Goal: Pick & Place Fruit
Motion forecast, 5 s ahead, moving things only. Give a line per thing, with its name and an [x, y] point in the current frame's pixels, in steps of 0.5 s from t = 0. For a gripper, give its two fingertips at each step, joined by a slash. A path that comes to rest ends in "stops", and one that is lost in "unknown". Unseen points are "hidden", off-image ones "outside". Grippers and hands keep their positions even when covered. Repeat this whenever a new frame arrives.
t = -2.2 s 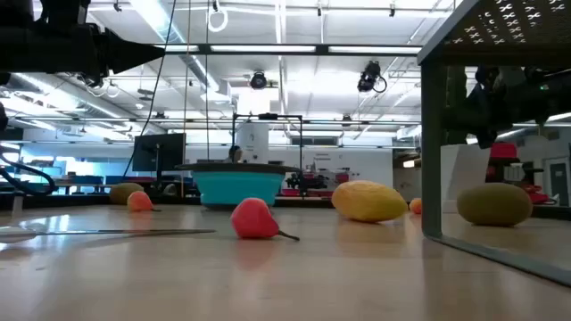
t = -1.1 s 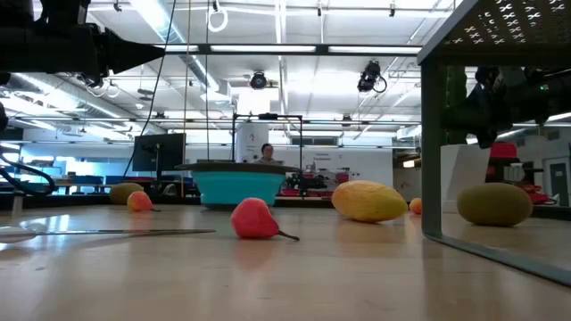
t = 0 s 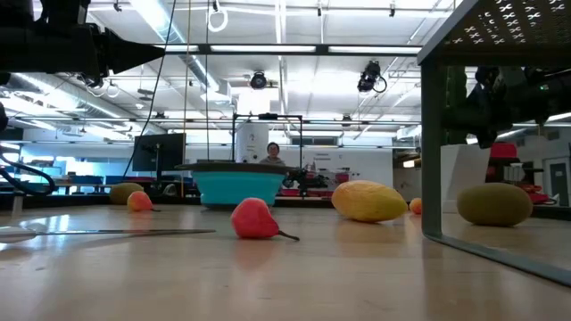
robot's left gripper: [165, 52]/[165, 52] [165, 52]/[165, 52] [165, 52]/[165, 52] [165, 52]/[165, 52] [165, 52]/[165, 52] [165, 52]/[165, 52] [165, 52]/[165, 52] [150, 6]/[150, 5] [173, 12]/[173, 11] [214, 94]/[213, 91] [232, 148]/[234, 150]
robot's right gripper: [429, 123]/[429, 123] [429, 123]/[429, 123] [429, 123]/[429, 123] [429, 123]/[429, 123] [429, 123]/[429, 123] [429, 123]/[429, 123] [429, 123]/[429, 123] [429, 122]/[429, 123] [425, 91]/[425, 92] [425, 77]/[425, 77] [426, 57]/[426, 57]

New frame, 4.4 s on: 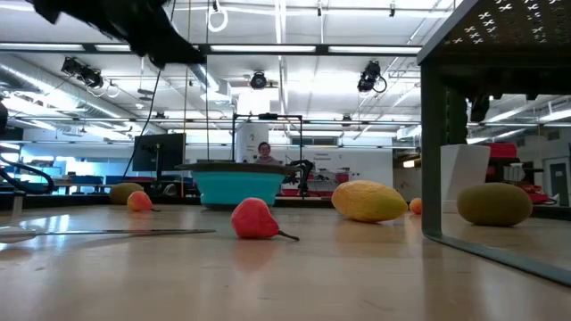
teal and grey colander: [238, 185] [238, 185] [238, 184] [236, 182] [241, 176] [252, 168] [256, 166] [261, 164] [268, 166] [277, 170] [286, 172]
robot's left gripper: [209, 70]/[208, 67] [231, 140]/[234, 141] [233, 168]/[236, 172] [224, 186]/[227, 193] [228, 188]/[228, 189] [239, 184]/[239, 184] [237, 184]/[236, 185] [240, 181]/[240, 181] [248, 172]/[247, 173] [252, 168]/[250, 170] [259, 139]/[253, 152]
robot's right gripper: [426, 76]/[426, 76] [428, 55]/[428, 56] [415, 62]/[415, 63] [398, 40]/[398, 41] [346, 50]/[346, 50] [314, 53]/[315, 56] [280, 108]/[282, 109] [276, 145]/[278, 143] [278, 162]/[280, 159] stops

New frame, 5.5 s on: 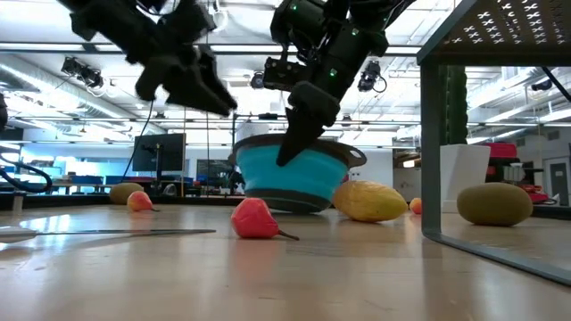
teal and grey colander: [294, 173] [294, 173] [297, 148] [330, 62] [390, 30] [423, 7] hidden hidden hidden hidden hidden
robot's left gripper: [237, 103]/[230, 110] [222, 63]/[218, 62] [215, 51]/[215, 49] [211, 48]/[211, 45] stops
robot's right gripper: [282, 166]/[282, 166] [281, 165]/[281, 166] [288, 130]/[288, 130] [334, 42]/[334, 42] outside outside outside outside outside outside outside

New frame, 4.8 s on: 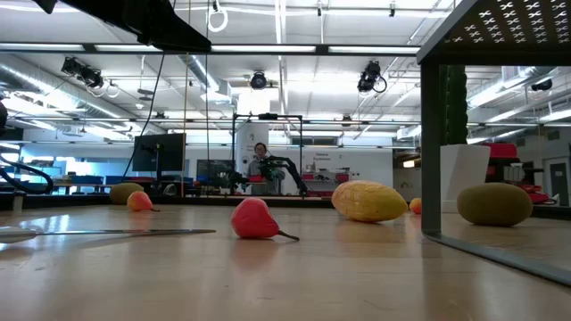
robot's right gripper: outside outside outside outside outside [399, 10]/[391, 27] [473, 5]/[467, 22] outside outside outside outside

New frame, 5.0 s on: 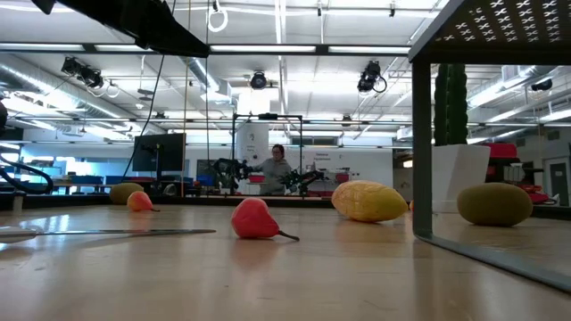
robot's left gripper: [209, 54]/[209, 51] [209, 54]/[209, 51] [208, 55]/[208, 52] [208, 55]/[208, 52] [208, 55]/[208, 52] [208, 55]/[208, 52] [208, 55]/[208, 52] [208, 55]/[208, 52] [208, 55]/[208, 52] [208, 55]/[208, 52] [226, 50]/[216, 39]
robot's right gripper: outside outside outside outside outside outside outside outside outside outside outside/[415, 31]

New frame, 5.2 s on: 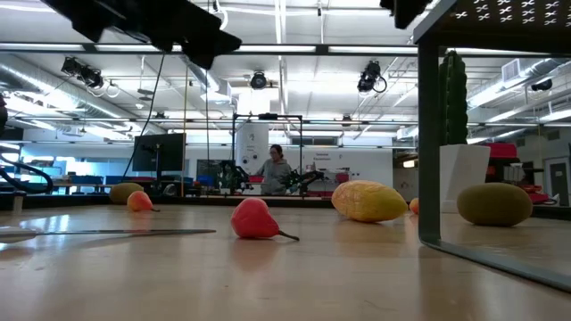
robot's left gripper: [243, 44]/[224, 25] [288, 25]/[261, 8] [359, 67]/[354, 45] [385, 88]/[392, 70] [398, 90]/[410, 71] [412, 97]/[430, 76] [397, 113]/[418, 101] [391, 116]/[411, 110] [380, 109]/[398, 105] [336, 137]/[343, 143] [265, 38]/[264, 21]
robot's right gripper: outside/[403, 24] outside/[394, 8] outside/[388, 5] outside outside outside outside outside outside outside [359, 33]/[366, 54]

